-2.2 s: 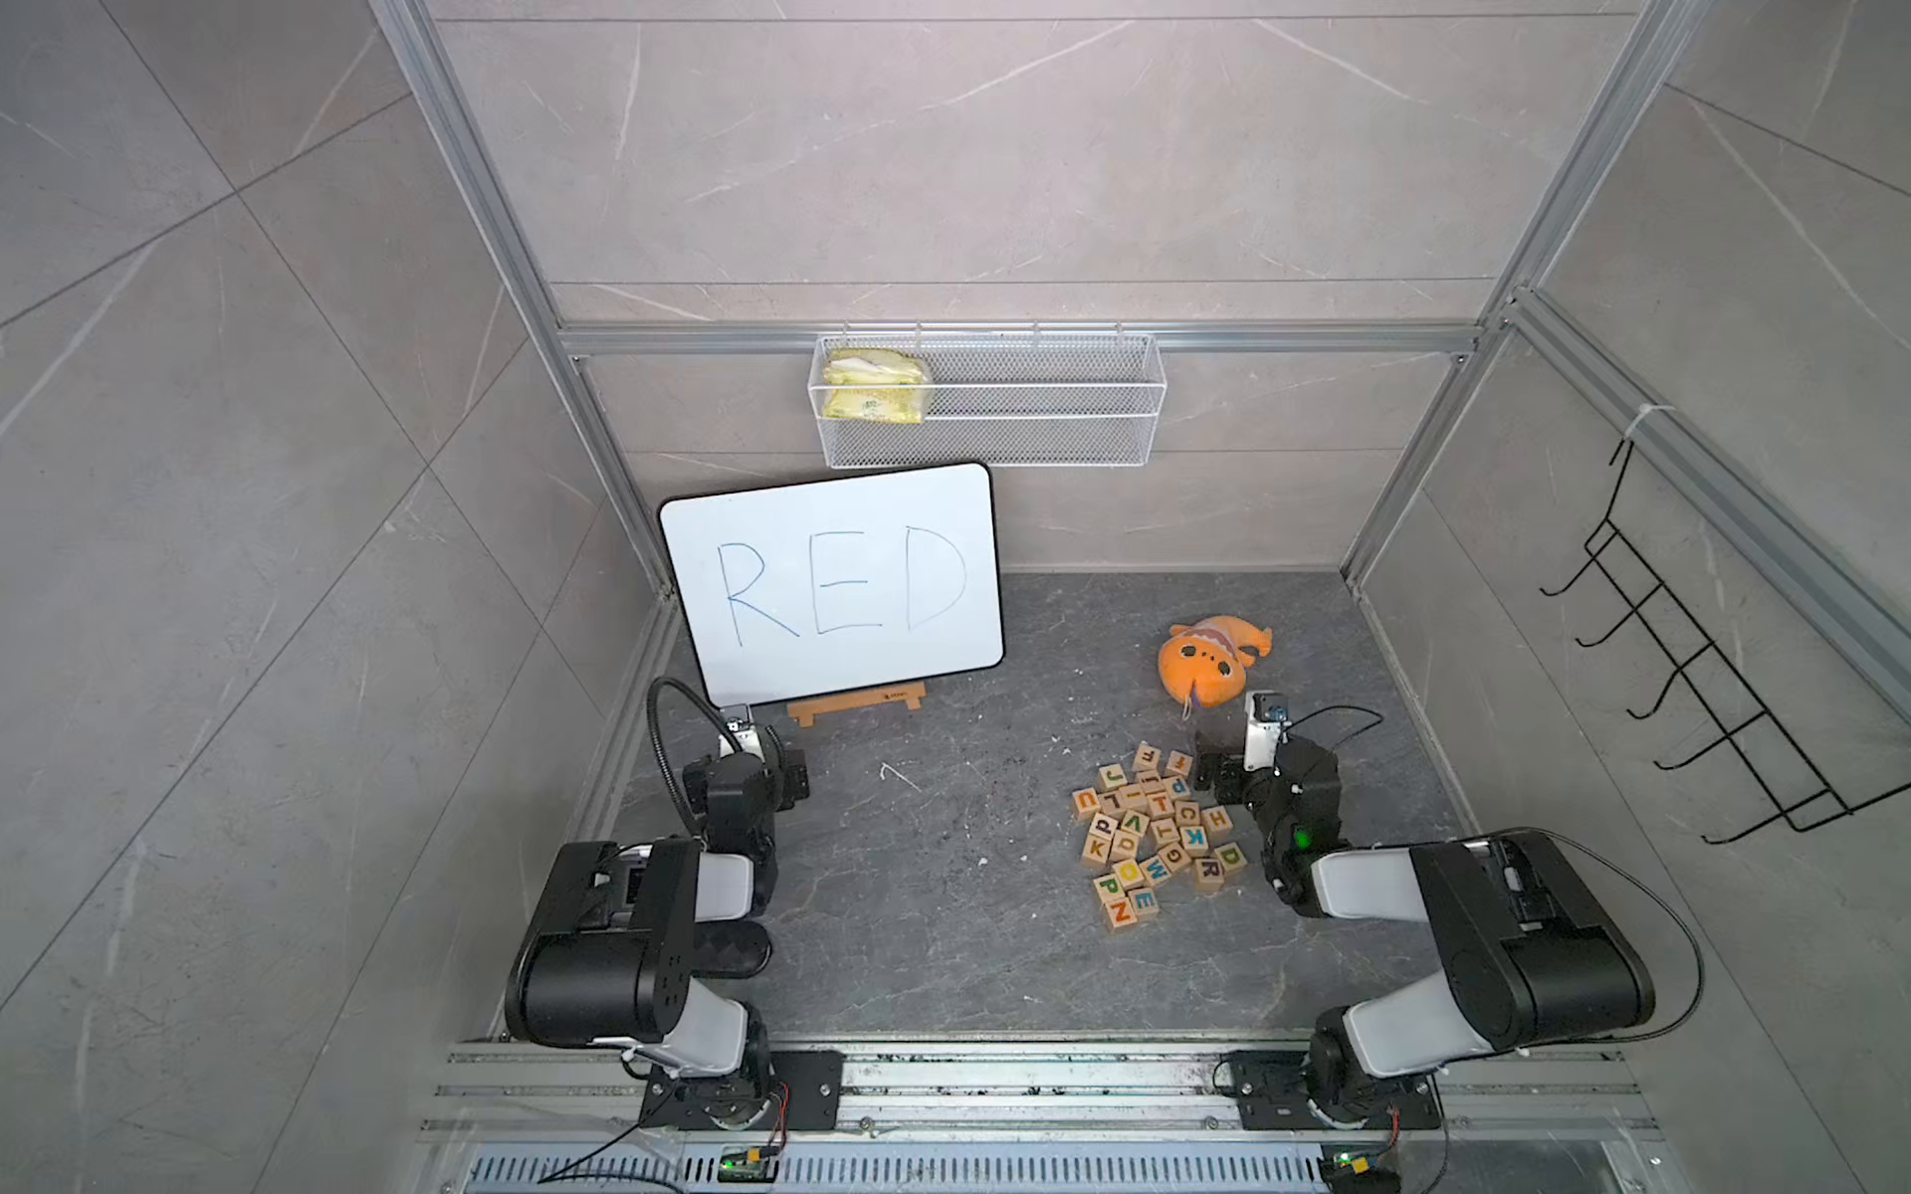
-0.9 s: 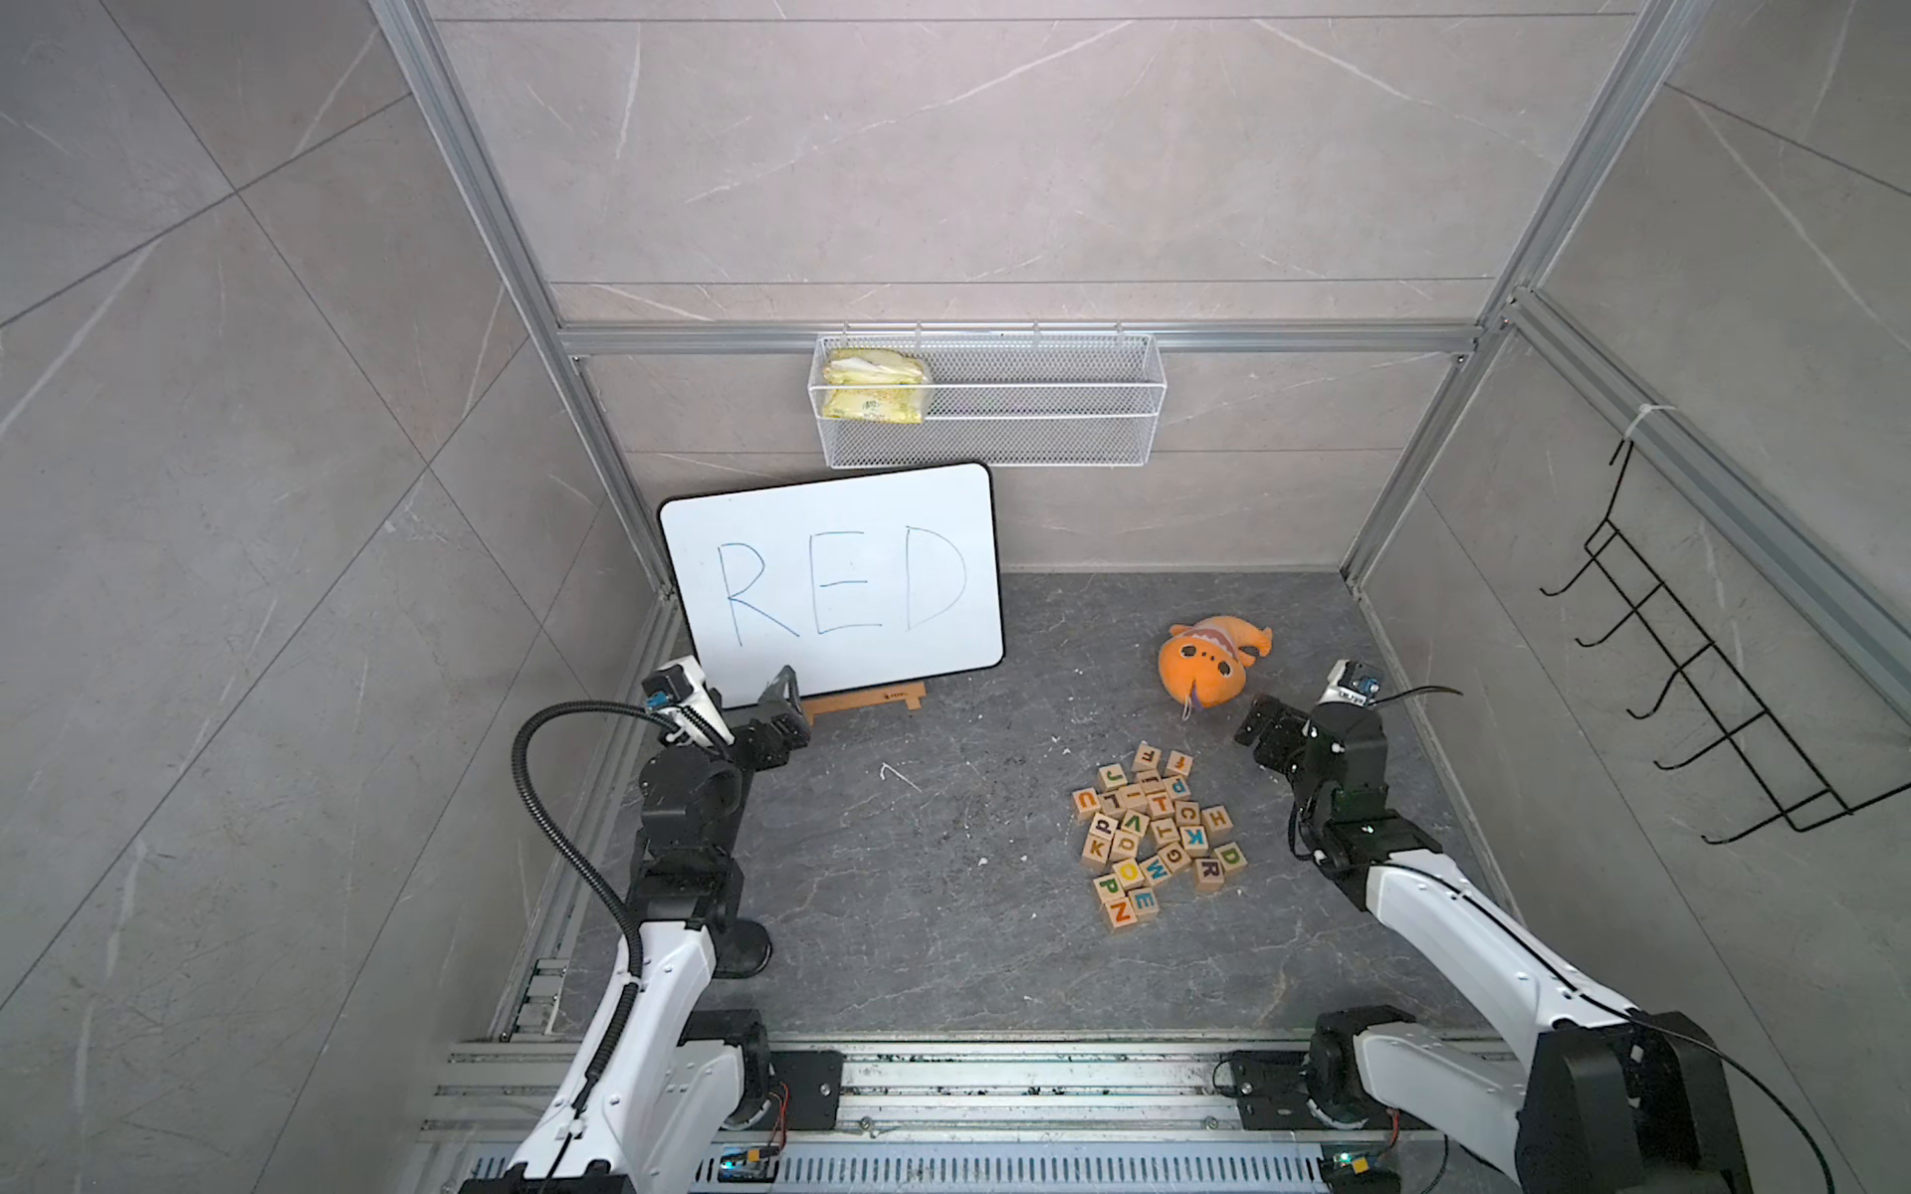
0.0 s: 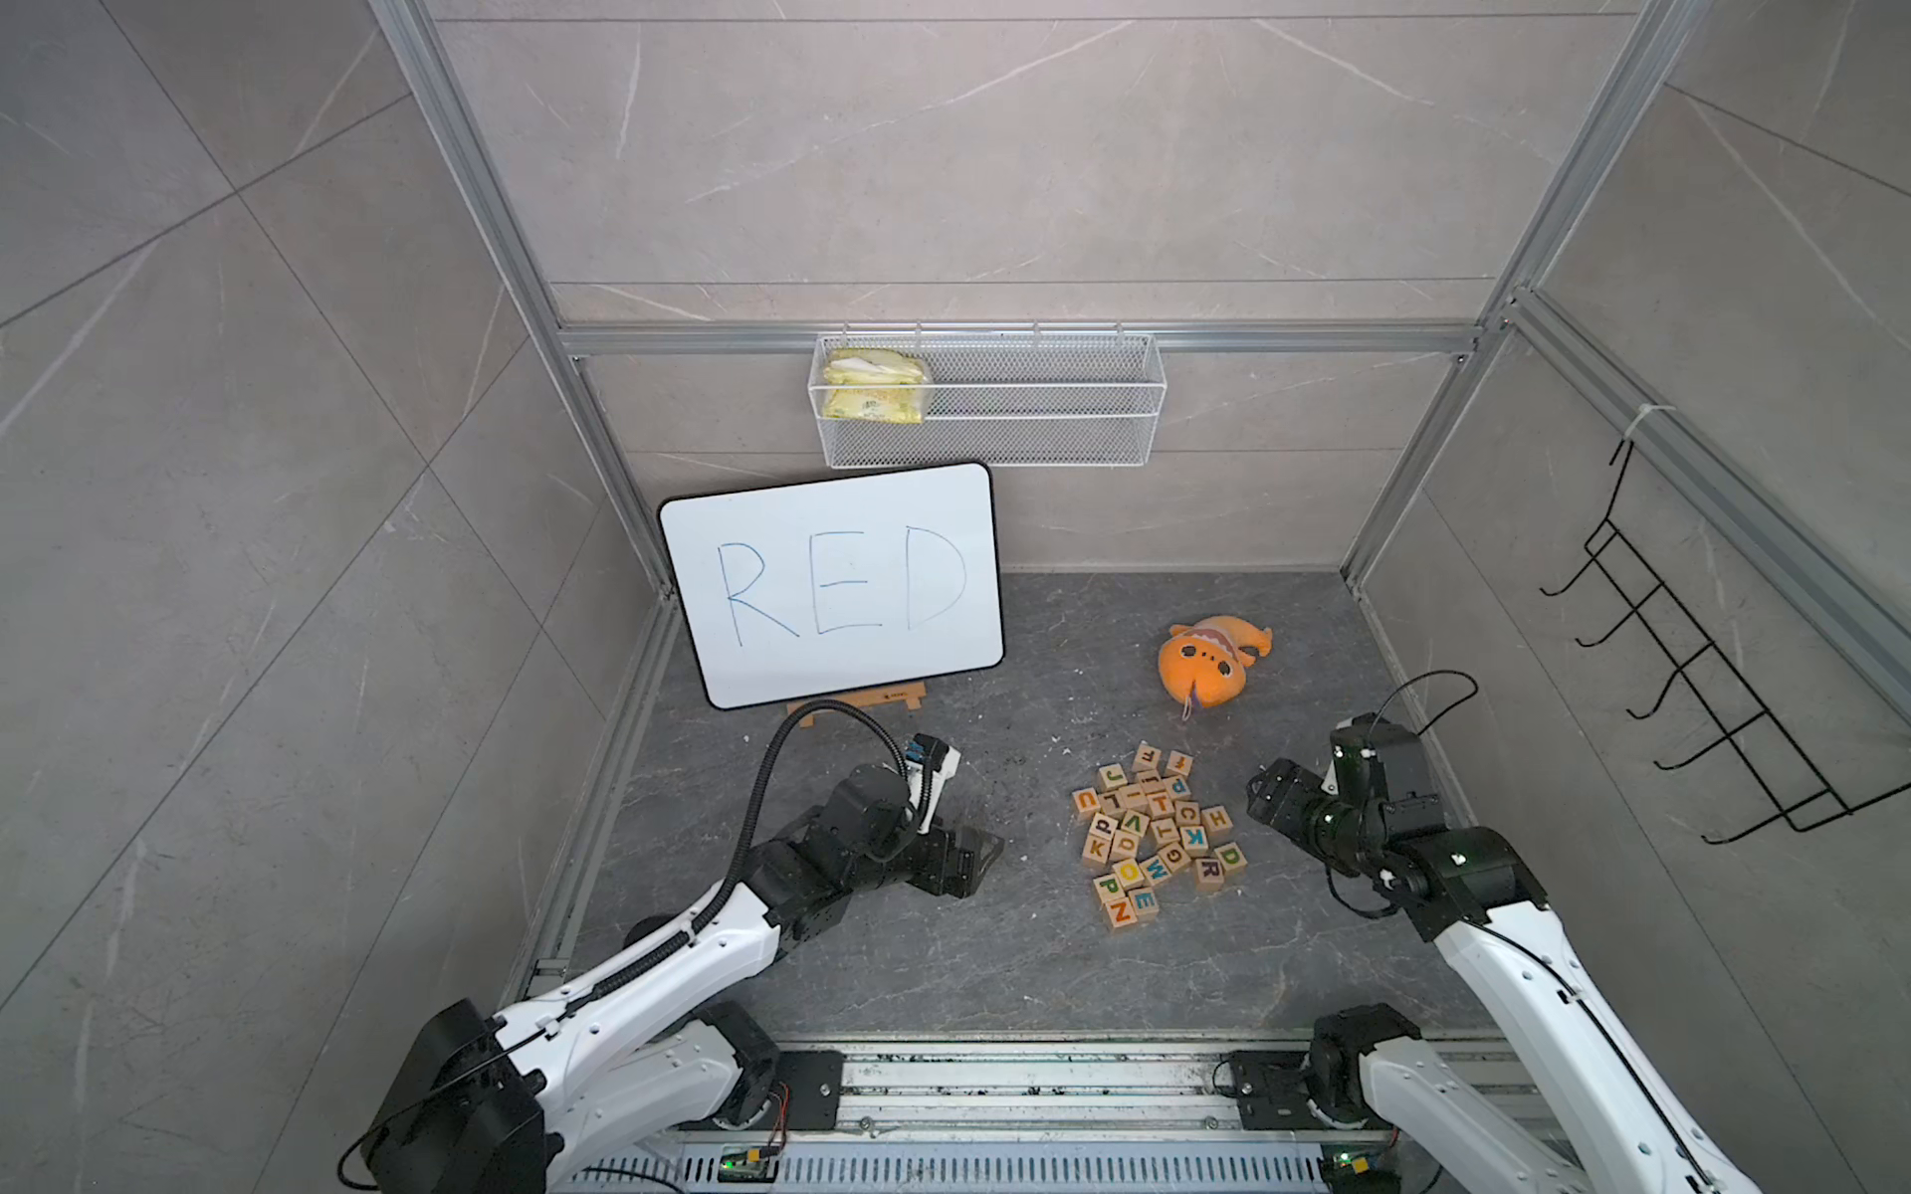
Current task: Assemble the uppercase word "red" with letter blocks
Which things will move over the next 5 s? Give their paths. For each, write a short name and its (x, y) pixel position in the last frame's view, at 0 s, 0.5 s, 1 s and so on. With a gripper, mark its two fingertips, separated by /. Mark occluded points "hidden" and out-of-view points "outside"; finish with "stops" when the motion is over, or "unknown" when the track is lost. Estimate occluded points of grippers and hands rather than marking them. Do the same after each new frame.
right gripper: (1248, 803)/(1266, 770) (1232, 850)/(1248, 822) (1216, 872)/(1233, 850) (1204, 877)/(1226, 858) (1199, 879)/(1223, 861) (1198, 880)/(1222, 862) (1198, 881)/(1221, 863) (1199, 879)/(1220, 863) (1197, 878)/(1218, 863) (1198, 875)/(1219, 860) (1191, 857)/(1212, 843)

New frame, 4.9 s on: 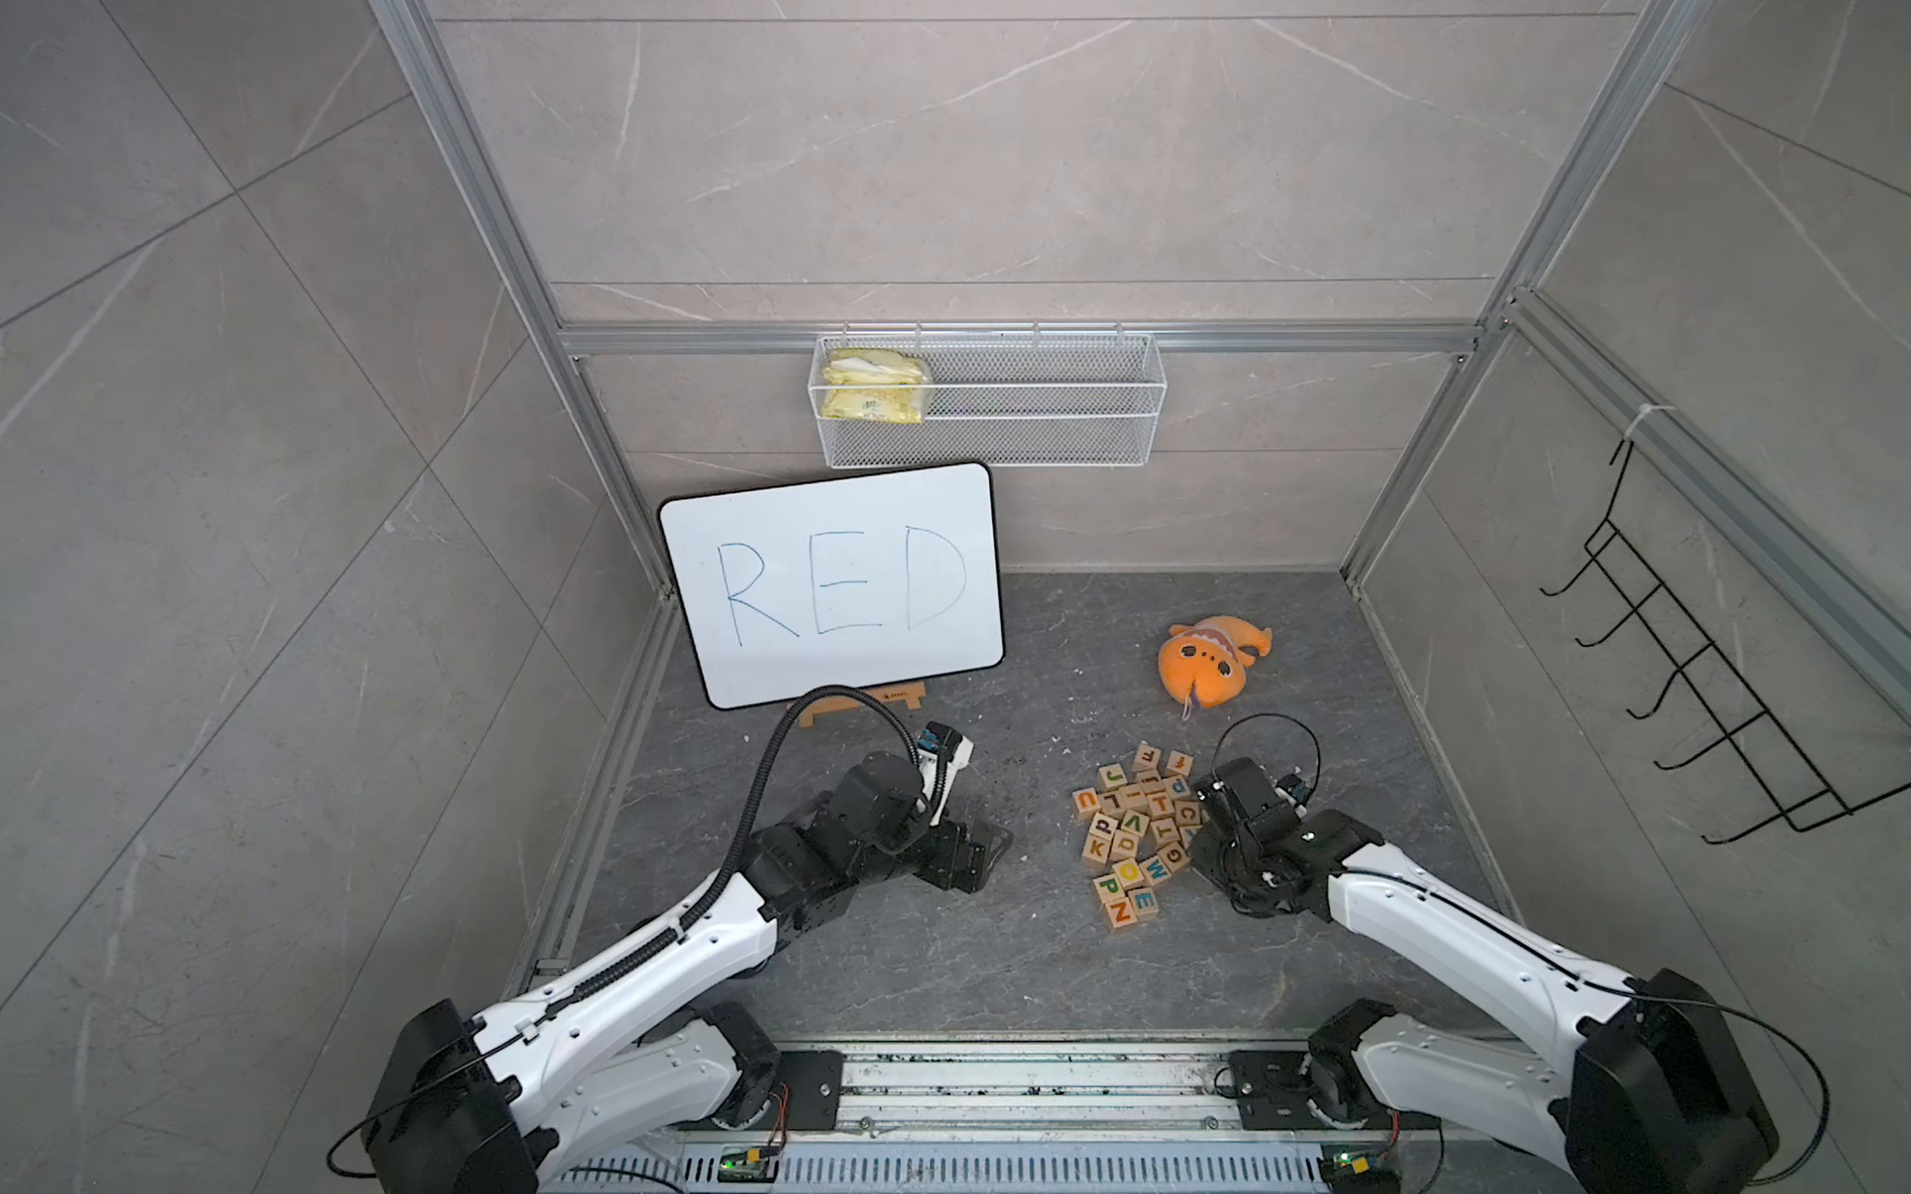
left gripper: (1009, 836)/(991, 863) (954, 812)/(943, 843) (851, 772)/(846, 810) (785, 760)/(796, 803) (769, 760)/(784, 805) (766, 762)/(783, 807) (770, 764)/(786, 809) (825, 771)/(822, 816) (948, 820)/(927, 846) (955, 850)/(934, 874) (950, 845)/(931, 872)
right gripper: (1200, 869)/(1221, 854) (1144, 827)/(1165, 816) (945, 804)/(971, 803) (860, 811)/(887, 809) (847, 817)/(875, 814) (849, 821)/(880, 818) (861, 822)/(894, 819) (955, 813)/(988, 814) (1155, 844)/(1185, 851) (1216, 883)/(1242, 892) (1234, 898)/(1261, 910)

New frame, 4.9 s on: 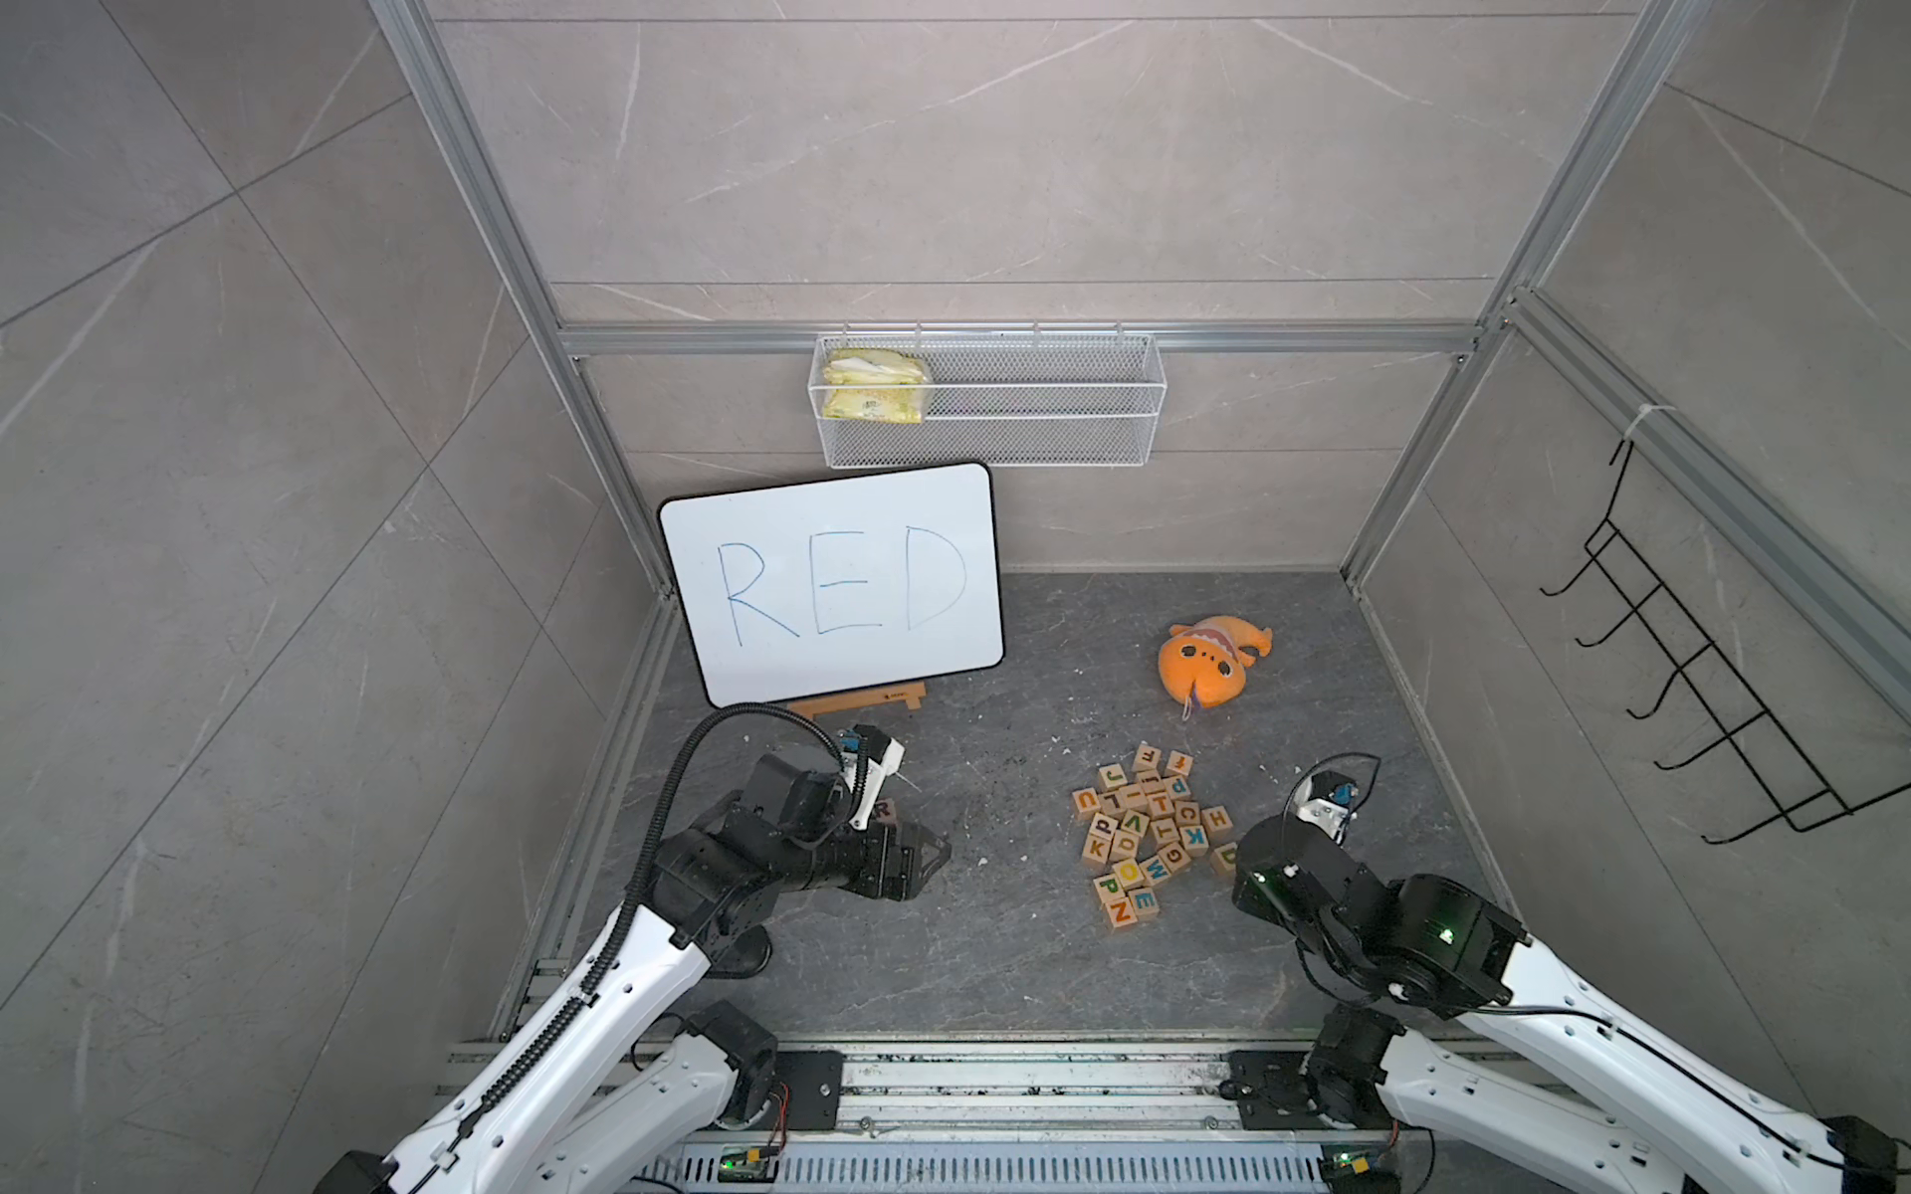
right gripper: (1236, 898)/(1263, 910) (1218, 898)/(1245, 910) (1184, 890)/(1211, 902) (1179, 890)/(1206, 902) (1192, 896)/(1219, 908) (1187, 901)/(1214, 913) (1127, 902)/(1154, 918) (1110, 906)/(1136, 924) (1111, 903)/(1138, 921) (1118, 900)/(1147, 916) (1125, 898)/(1153, 912)

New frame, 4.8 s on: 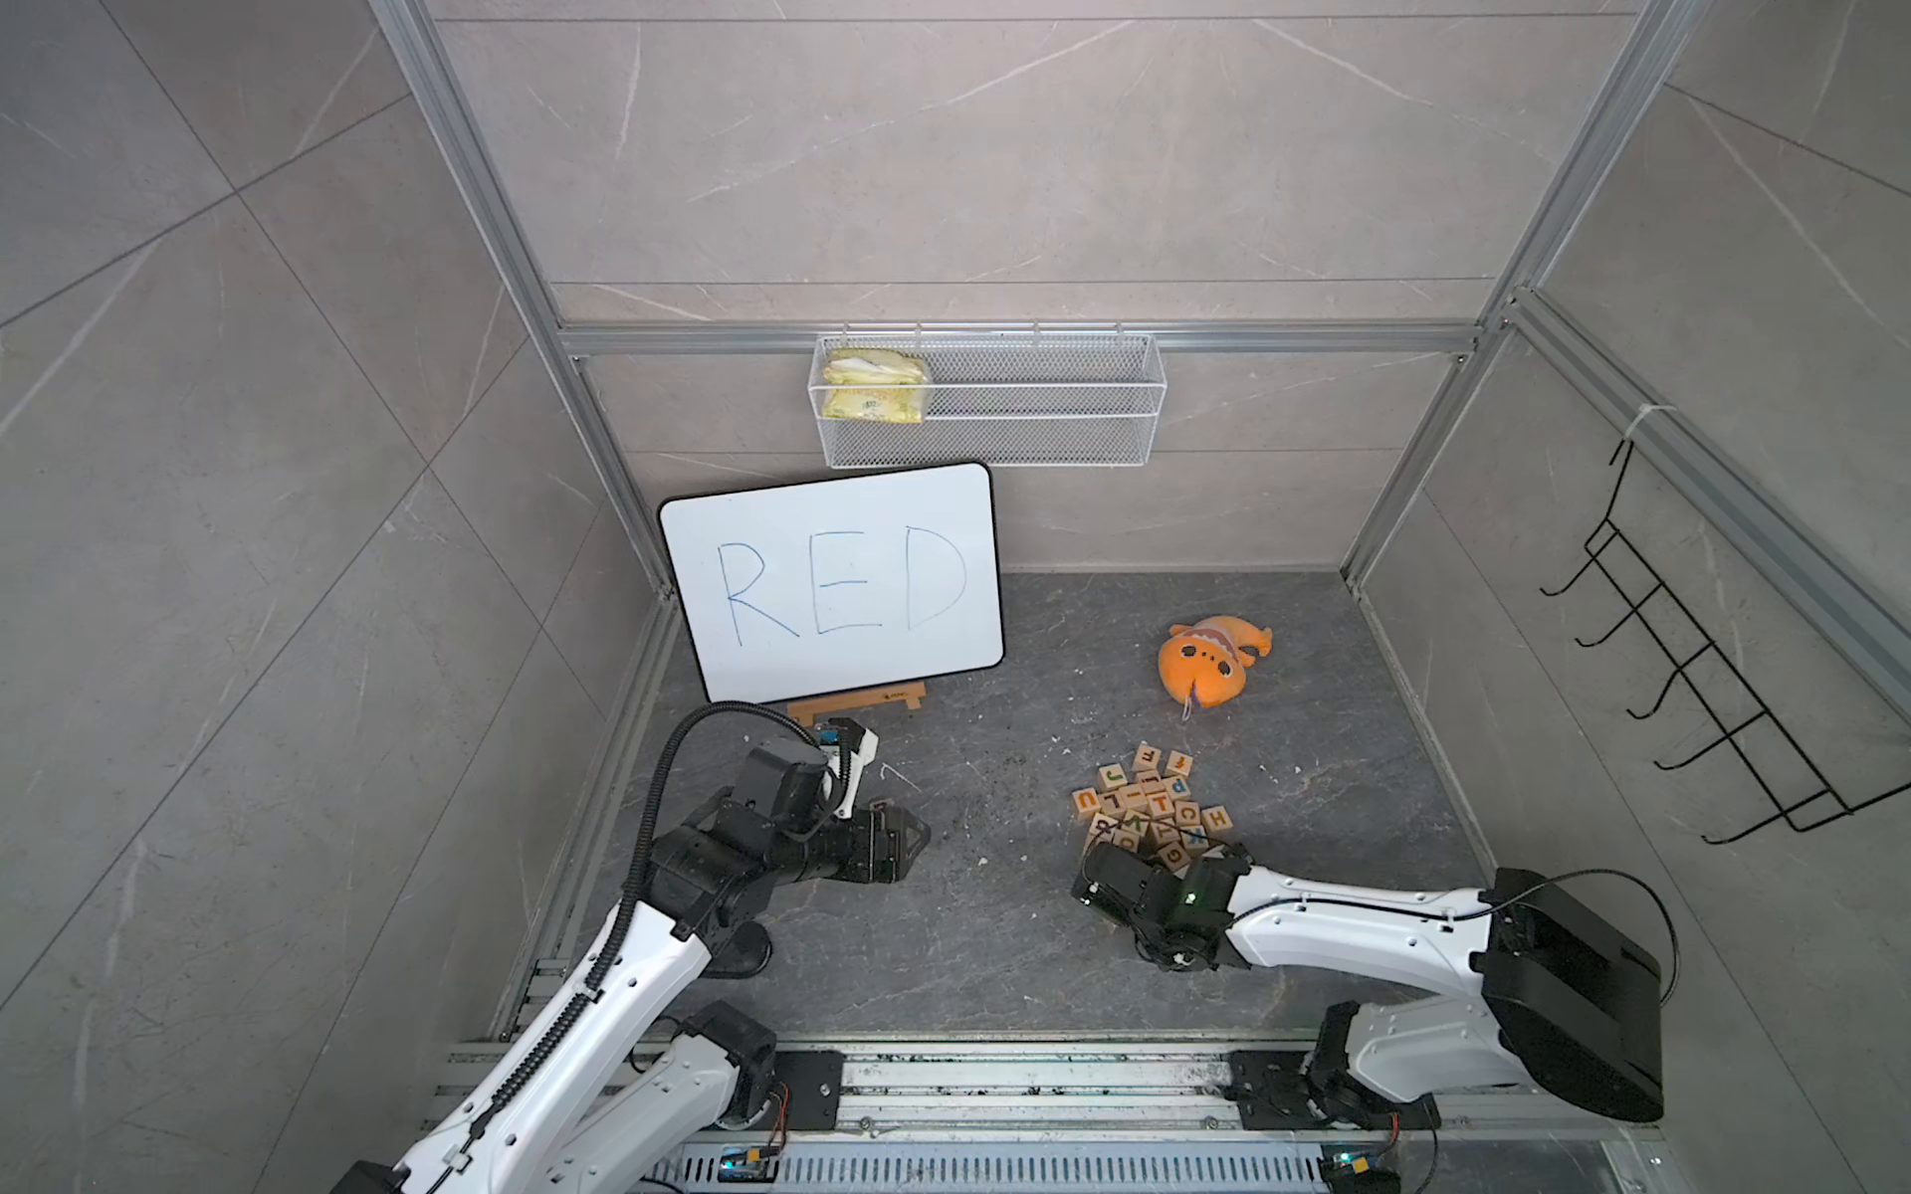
left gripper: (929, 827)/(911, 854) (929, 827)/(911, 854) (929, 827)/(911, 854) (929, 827)/(911, 854) (912, 817)/(898, 847) (870, 795)/(862, 830) (835, 778)/(831, 818) stops
right gripper: (1123, 898)/(1153, 913) (1127, 897)/(1154, 910) (1132, 895)/(1156, 907) (1133, 897)/(1157, 909) (1118, 880)/(1142, 891) (1038, 843)/(1063, 848) (936, 824)/(963, 823) (905, 818)/(932, 815) stops

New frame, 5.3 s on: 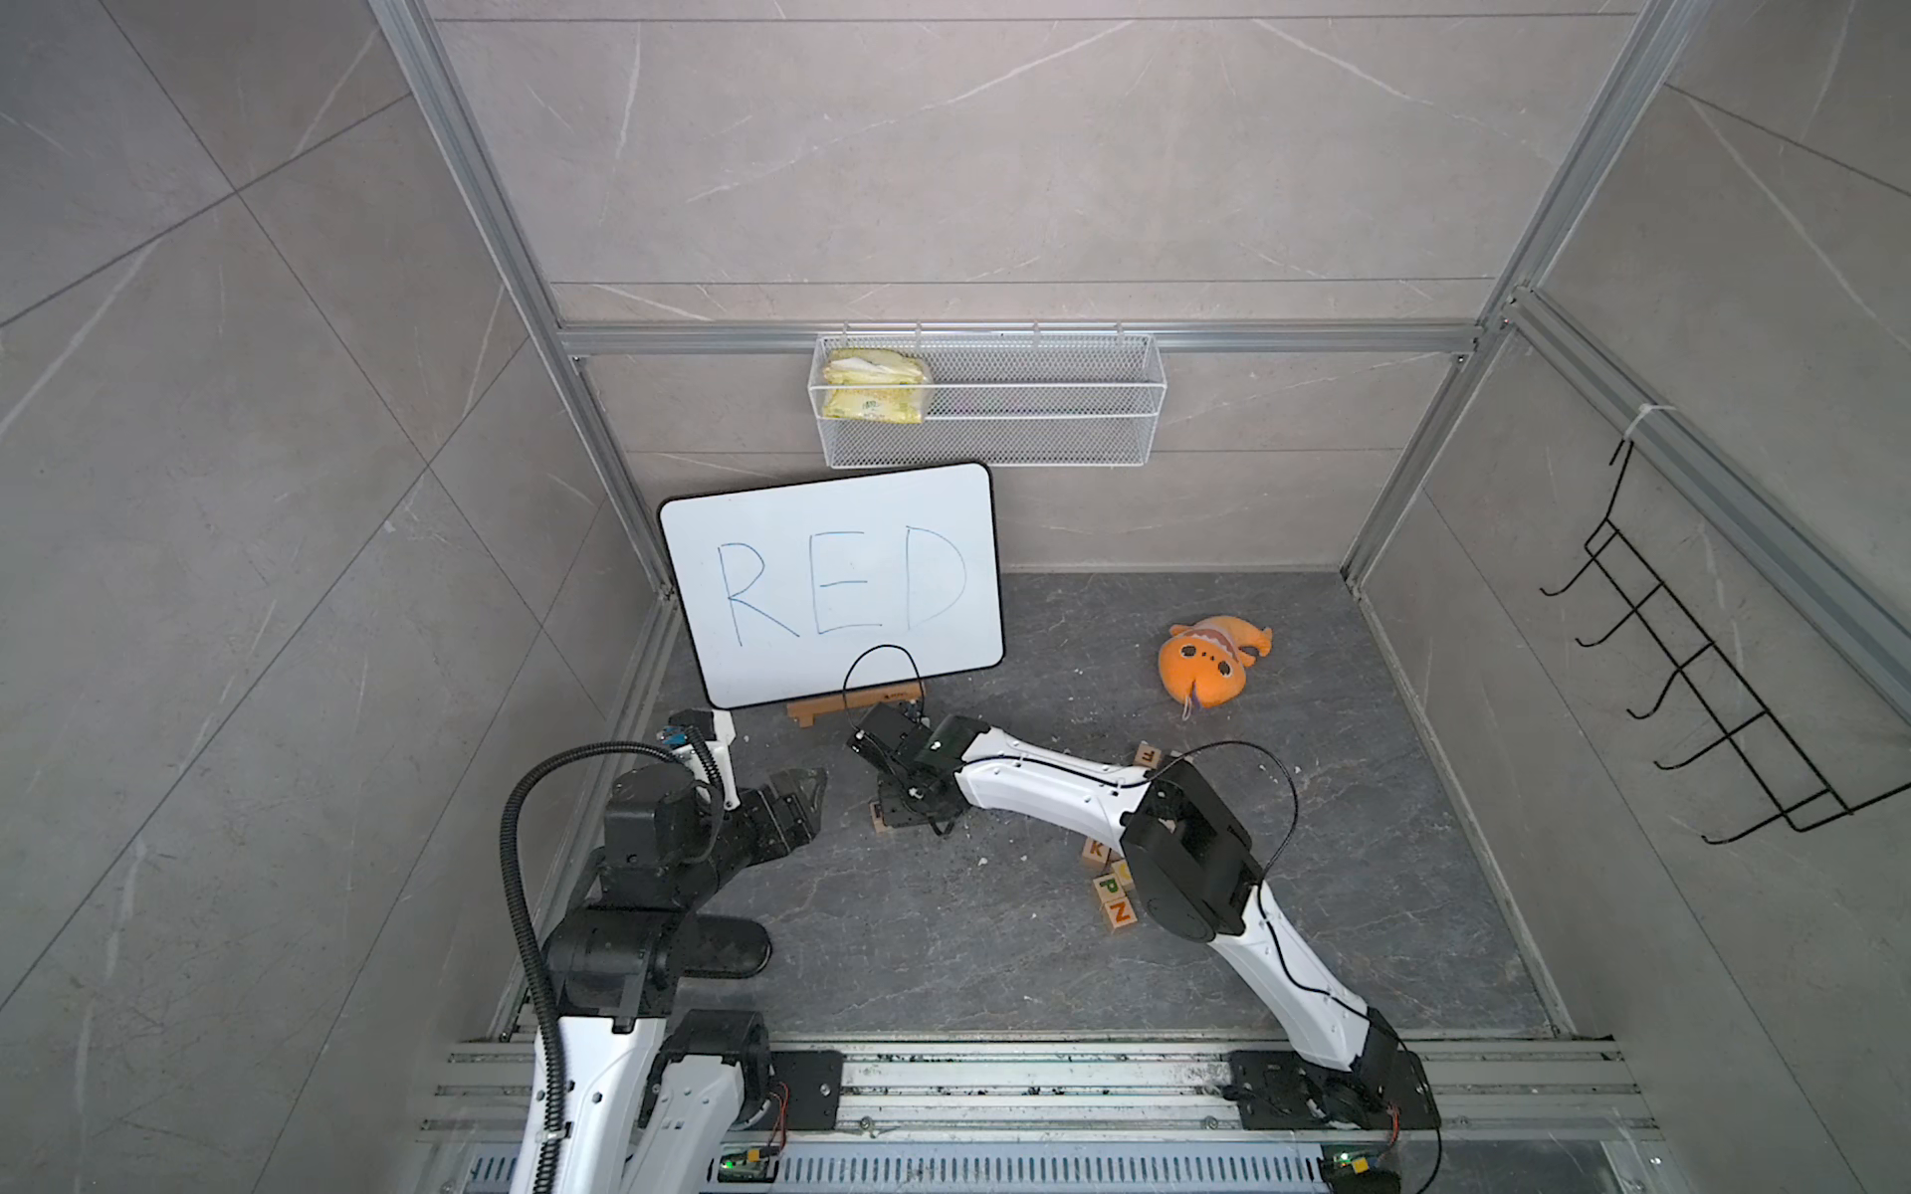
left gripper: (824, 773)/(821, 815) (824, 773)/(821, 815) (824, 773)/(821, 815) (823, 772)/(820, 814) (823, 770)/(819, 812) (859, 781)/(848, 820) (945, 836)/(924, 862) (961, 871)/(938, 895) (945, 868)/(925, 892) stops
right gripper: (899, 812)/(926, 809) (899, 812)/(926, 809) (899, 812)/(926, 809) (897, 814)/(930, 811) (908, 818)/(944, 815) (1050, 825)/(1084, 827) (1194, 843)/(1223, 856) (1217, 848)/(1242, 866) stops

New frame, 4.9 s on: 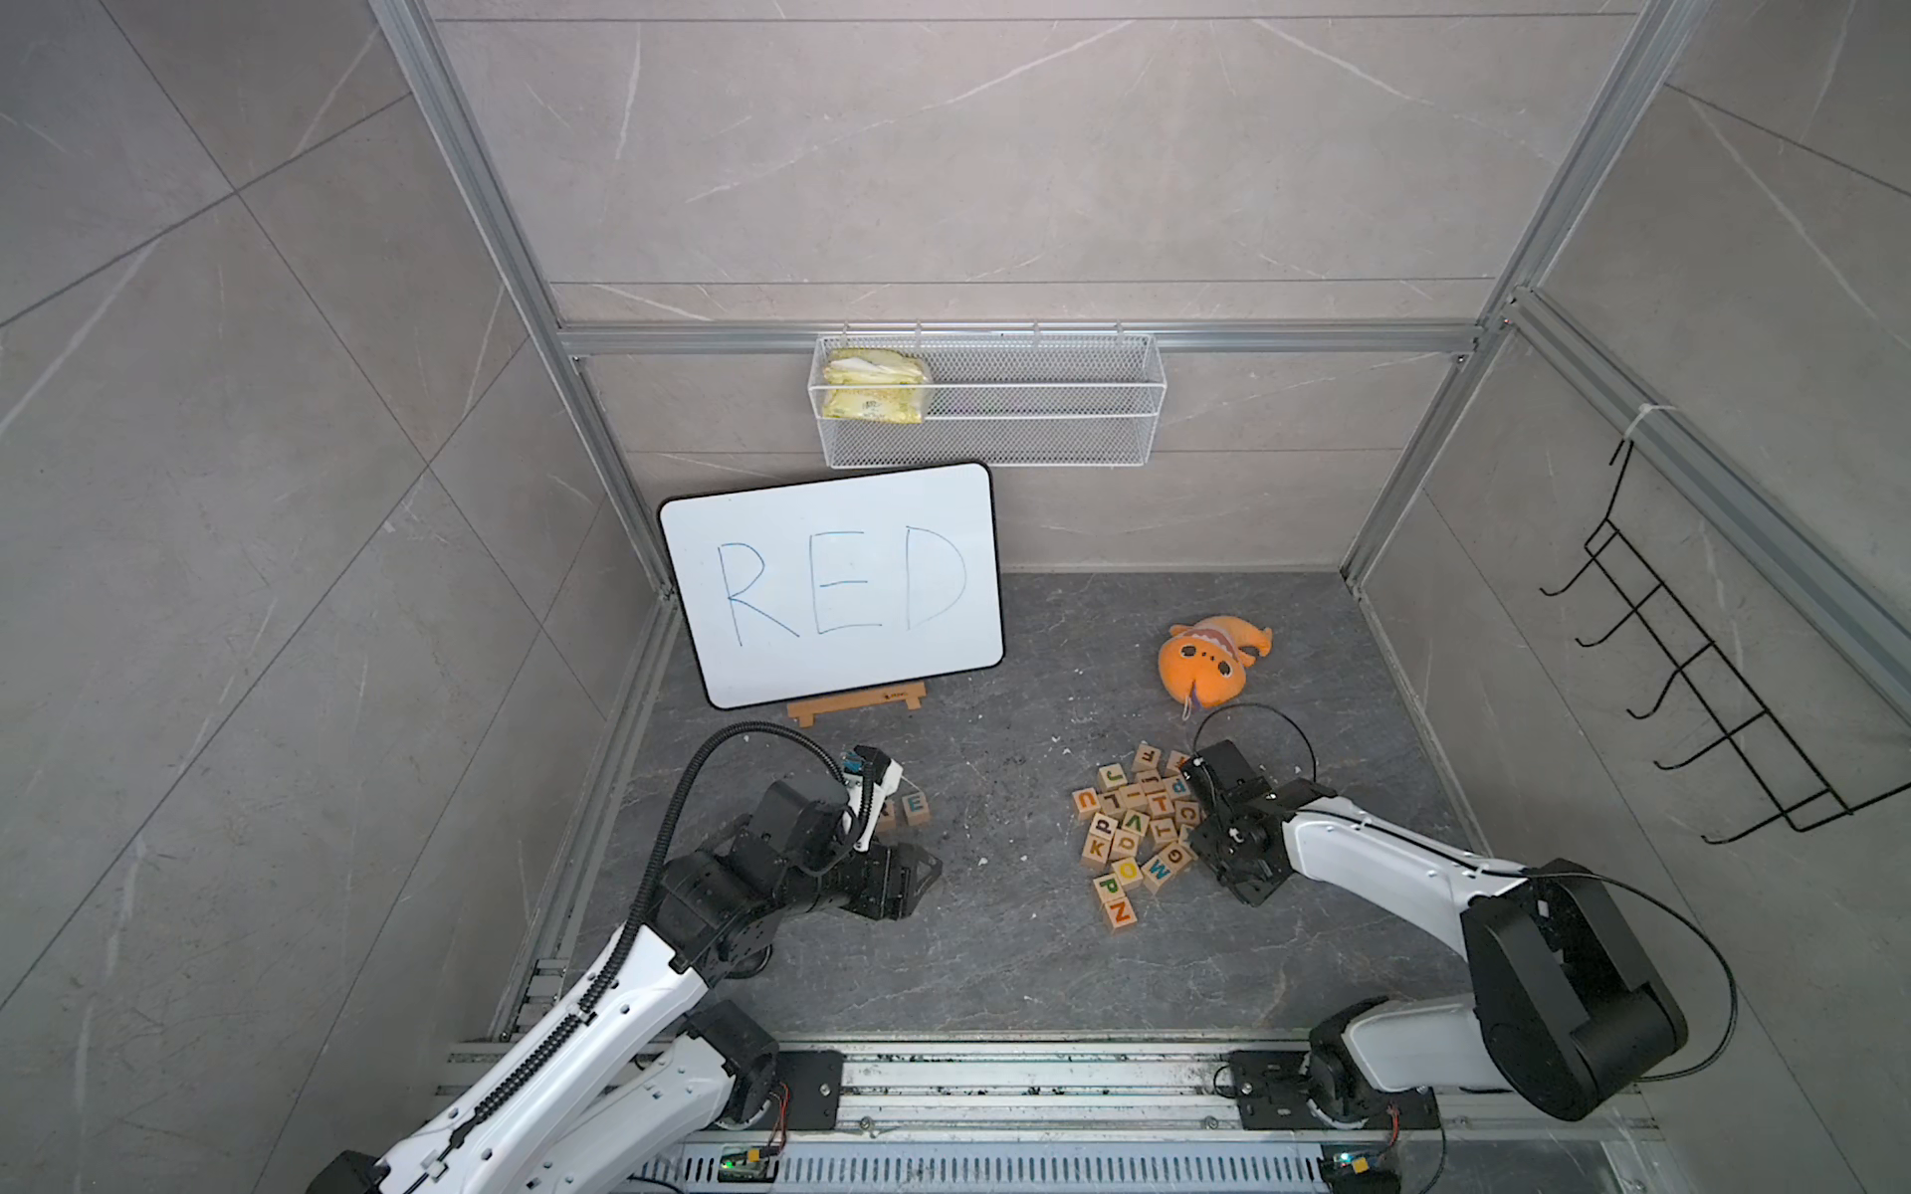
left gripper: (941, 863)/(923, 887) (936, 858)/(918, 882) (916, 838)/(902, 864) (893, 818)/(881, 848) (887, 809)/(875, 842) (878, 803)/(866, 839) stops
right gripper: (1218, 851)/(1242, 863) (1218, 848)/(1242, 860) (1161, 831)/(1185, 841) (976, 830)/(1003, 830) (941, 827)/(967, 824) stops

